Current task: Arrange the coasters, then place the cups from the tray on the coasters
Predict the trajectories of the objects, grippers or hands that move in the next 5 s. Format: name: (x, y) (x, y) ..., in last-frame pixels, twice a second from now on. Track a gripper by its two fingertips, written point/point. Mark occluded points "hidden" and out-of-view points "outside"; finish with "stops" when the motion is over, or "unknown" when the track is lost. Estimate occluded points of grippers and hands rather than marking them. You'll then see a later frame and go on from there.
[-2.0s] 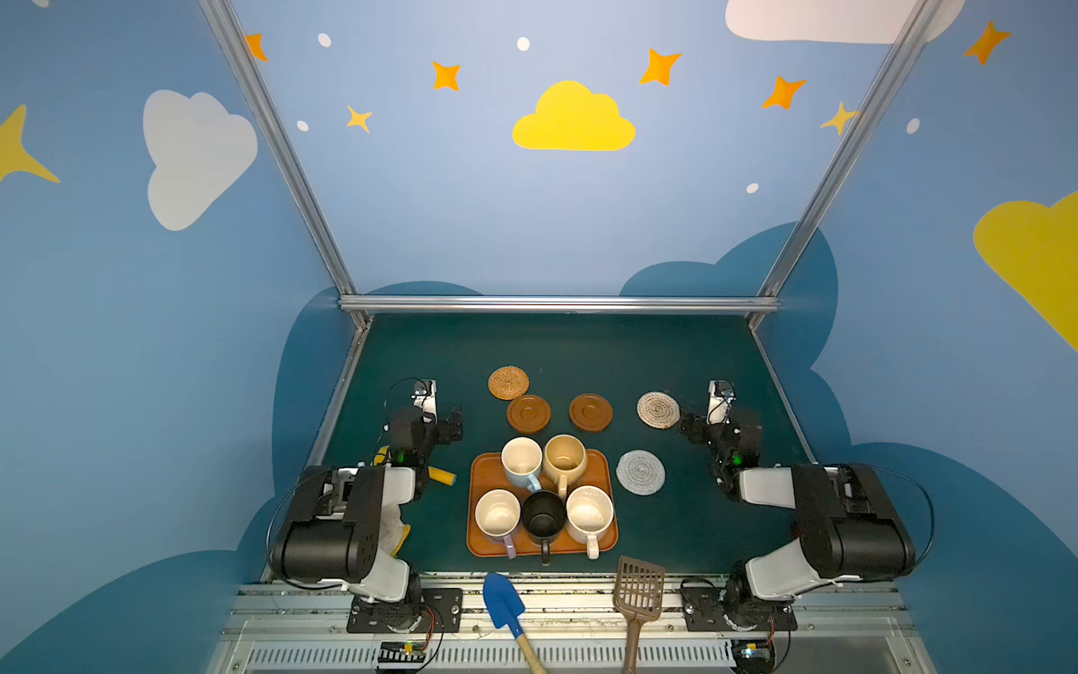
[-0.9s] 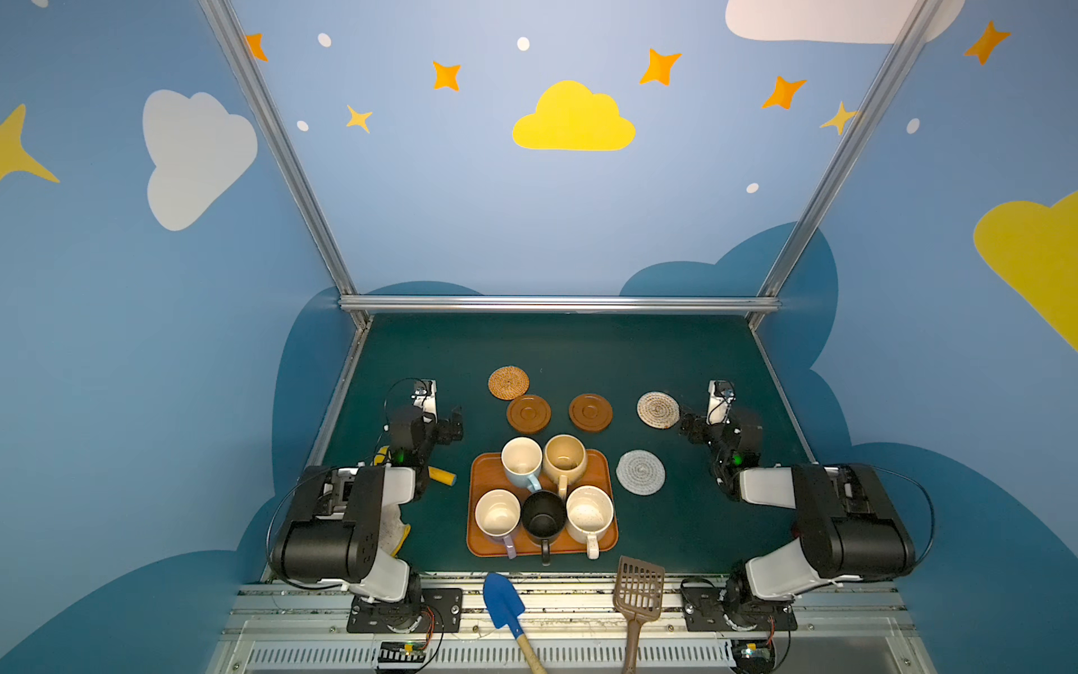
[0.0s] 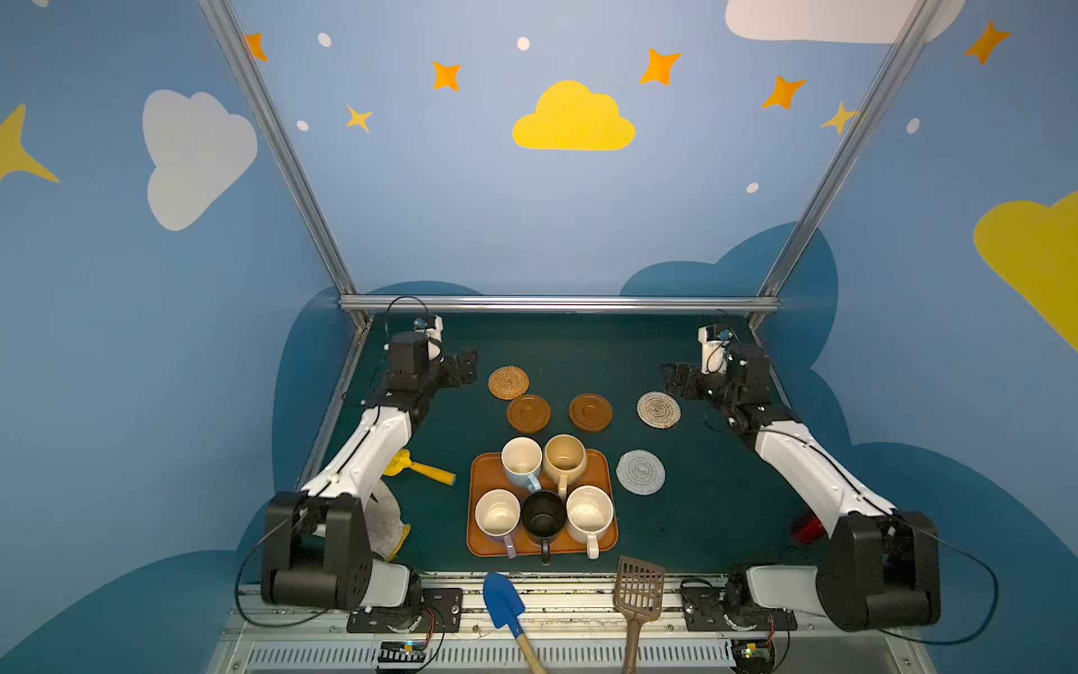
light brown woven coaster: (509, 382) (509, 382) (506, 384) (492, 393) (474, 402) stops
robot's left gripper: (438, 358)/(477, 355) (481, 367)/(515, 370) (494, 374)/(525, 379) (475, 389)/(502, 392) (458, 404)/(487, 404) (464, 387)/(498, 387) (518, 387)/(545, 397) (514, 399)/(538, 412) (501, 394)/(525, 407) (490, 394)/(514, 404) (488, 388)/(512, 397)
robot's right gripper: (660, 366)/(693, 366) (604, 379)/(633, 374) (594, 390)/(622, 386) (564, 390)/(589, 383) (537, 401)/(560, 391) (557, 402)/(580, 395) (598, 412)/(623, 410) (598, 416)/(621, 418) (594, 417)/(616, 420) (588, 410)/(606, 412) (581, 406)/(599, 406)

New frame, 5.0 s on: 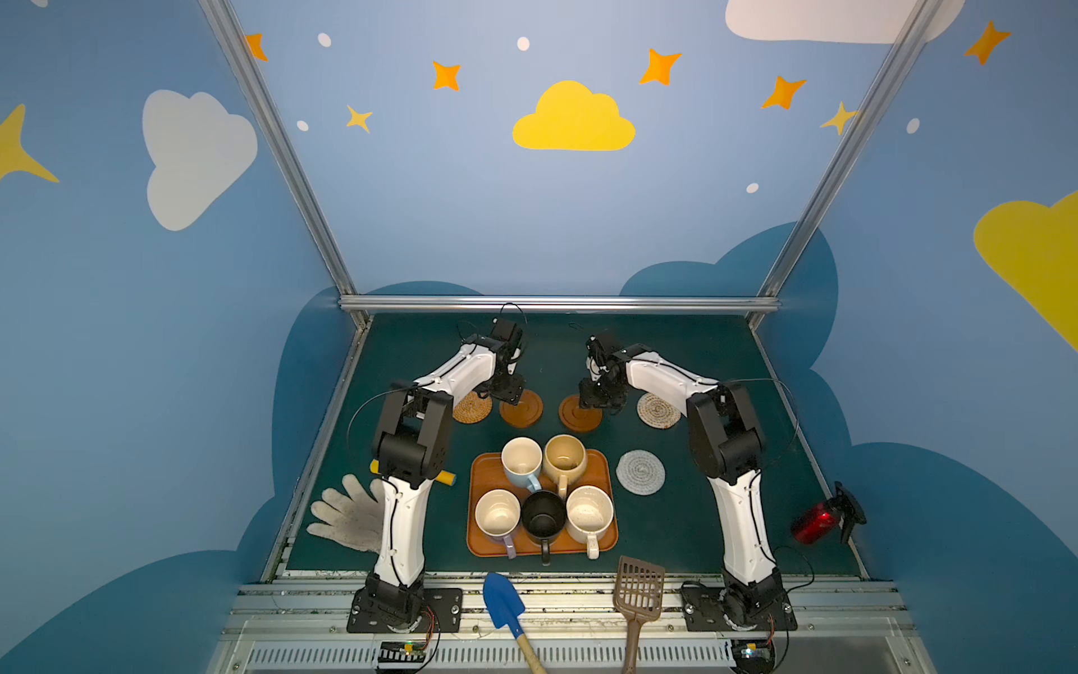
blue-grey round coaster: (640, 472) (640, 472) (640, 472) (640, 472) (640, 472) (640, 472) (640, 472) (636, 466) (628, 446) (625, 420) (623, 411)
robot's left gripper: (488, 389)/(513, 398) (489, 382)/(515, 389) (492, 380)/(518, 387) (500, 359)/(532, 367) (579, 369)/(606, 391) (625, 421)/(643, 448) (606, 420)/(627, 445) (586, 398)/(613, 416) (551, 381)/(582, 392) (532, 382)/(565, 392) (524, 387)/(557, 397)
robot's right gripper: (581, 406)/(599, 406) (582, 410)/(602, 408) (578, 403)/(597, 400) (581, 396)/(602, 394) (646, 408)/(671, 415) (668, 451)/(691, 461) (646, 470)/(667, 478) (634, 481)/(658, 485) (628, 457)/(648, 459) (626, 427)/(645, 430) (623, 420)/(647, 423)

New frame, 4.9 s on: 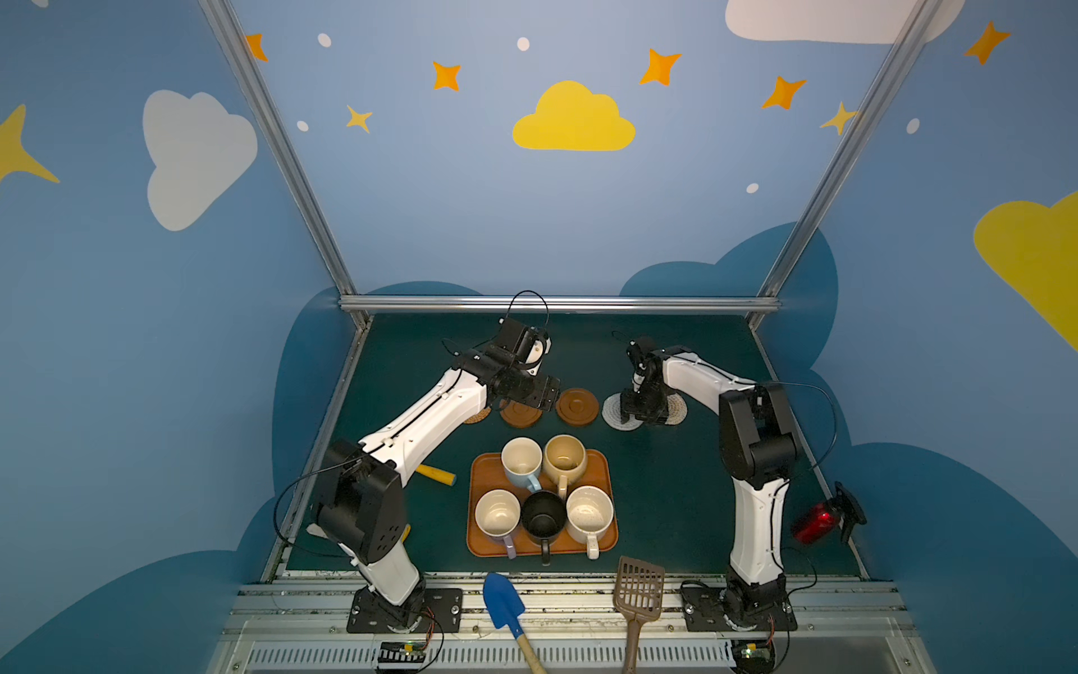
robot's left gripper: (525, 385)/(557, 395) (523, 385)/(556, 396) (511, 378)/(548, 386) (484, 431)/(527, 429) (479, 478)/(521, 475) (503, 470)/(543, 471) (505, 467)/(539, 469) (505, 469)/(536, 472) (505, 476)/(530, 478) stops
robot's right gripper: (624, 421)/(646, 424) (630, 412)/(654, 417) (635, 402)/(660, 407) (640, 396)/(672, 404) (620, 448)/(651, 454) (620, 453)/(650, 459) stops

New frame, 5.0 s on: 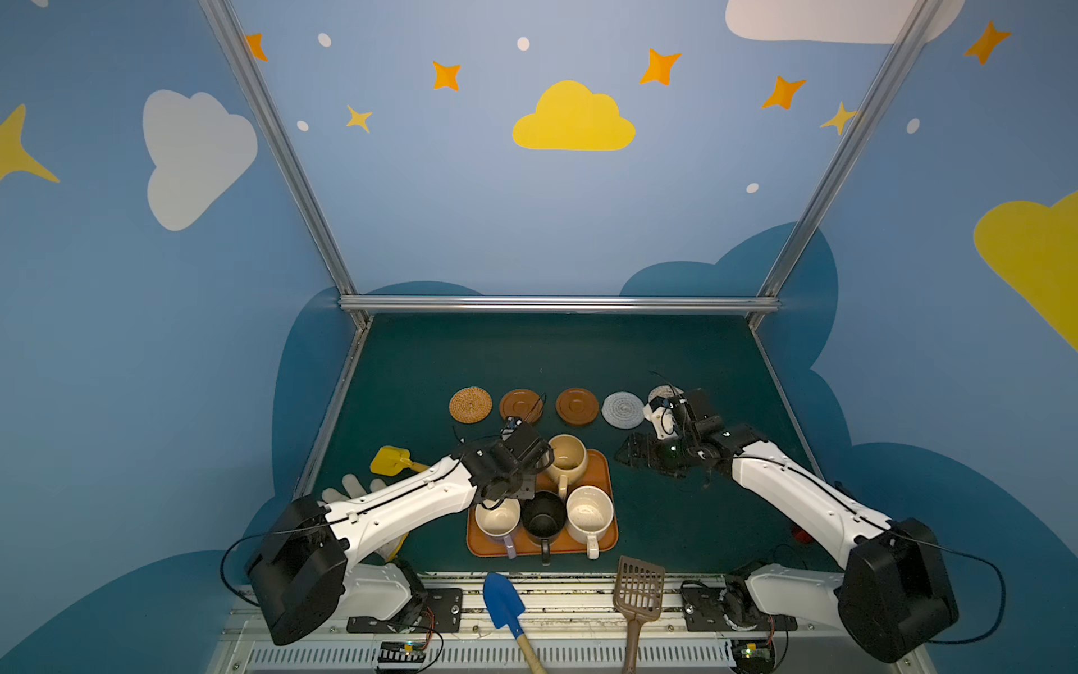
light blue mug: hidden hidden (517, 448) (504, 413) (480, 398) (470, 391) stops
robot's left gripper: (512, 479)/(523, 480) (513, 479)/(517, 479) (509, 469)/(514, 470) (498, 437)/(502, 437) (467, 415)/(471, 415) (462, 405)/(466, 405) (464, 402)/(467, 402) (462, 403)/(466, 403) (456, 401)/(469, 401) (428, 393)/(471, 389) (436, 398)/(480, 394)
robot's right gripper: (615, 458)/(645, 464) (614, 456)/(644, 463) (612, 449)/(641, 455) (590, 427)/(617, 426) (555, 413)/(582, 411) (526, 409)/(554, 407) (525, 411)/(554, 410) (526, 411)/(554, 410) (527, 411)/(556, 410) (556, 438)/(591, 433) (556, 484)/(589, 476)

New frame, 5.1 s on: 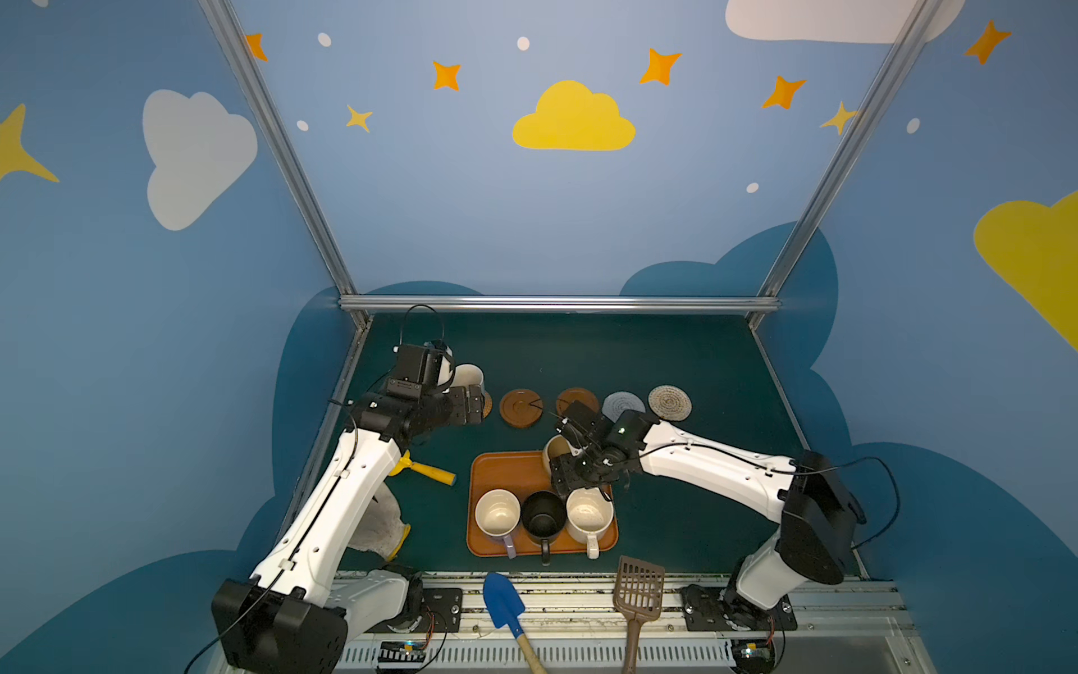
tan ceramic mug: (564, 460) (561, 460) (561, 460) (558, 456) (538, 418) (524, 389) (525, 386) (523, 391) stops
robot's left gripper: (439, 406)/(483, 403) (449, 426)/(493, 427) (449, 429)/(493, 430) (451, 428)/(494, 429) (457, 422)/(495, 414) (458, 421)/(492, 406) stops
robot's right gripper: (554, 485)/(586, 477) (557, 485)/(581, 480) (566, 487)/(576, 484) (567, 482)/(573, 480) (552, 451)/(558, 448) (533, 406)/(539, 405) (531, 408)/(537, 407) (528, 412)/(535, 412) (520, 413)/(526, 413) (518, 417)/(524, 417) (516, 424)/(522, 423)

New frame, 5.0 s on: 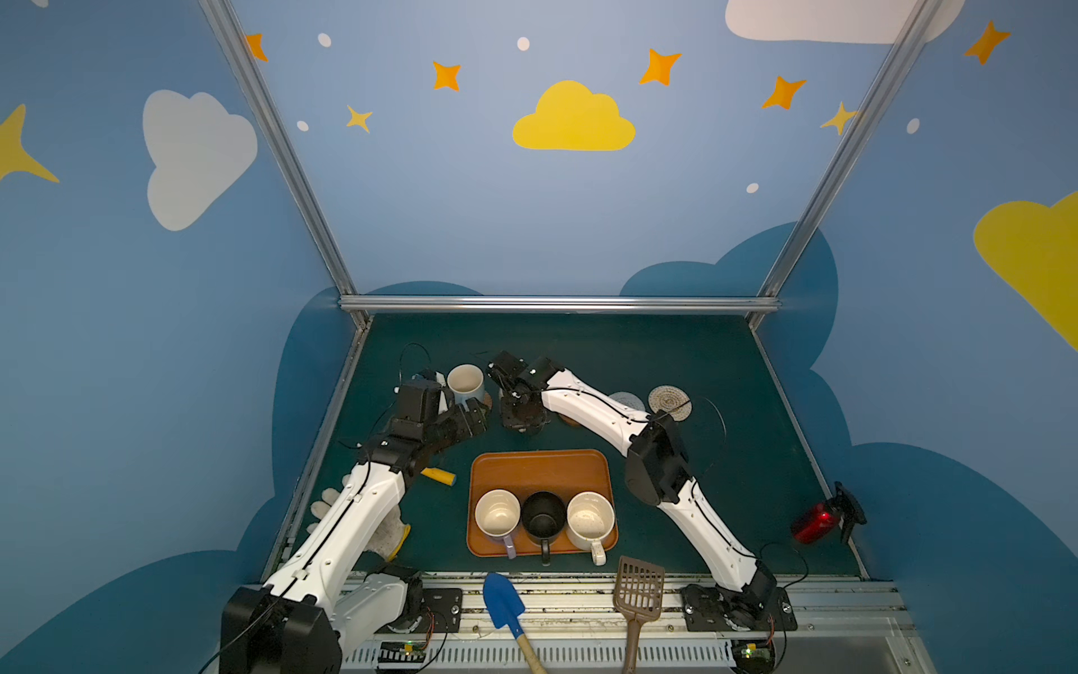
robot's left gripper: (452, 425)/(487, 410) (451, 424)/(486, 409) (451, 424)/(486, 409) (450, 424)/(485, 409) (450, 424)/(485, 409) (449, 424)/(484, 408) (451, 439)/(492, 430) (464, 503)/(510, 502) (472, 525)/(513, 525) (480, 533)/(515, 532) (483, 536)/(503, 536)
robot's right gripper: (516, 424)/(522, 423) (518, 421)/(524, 420) (518, 420)/(524, 420) (518, 417)/(524, 417) (518, 420)/(524, 420) (511, 420)/(532, 419) (520, 406)/(556, 405) (565, 392)/(607, 389) (587, 387)/(628, 386) (579, 395)/(620, 395) (578, 394)/(618, 395)

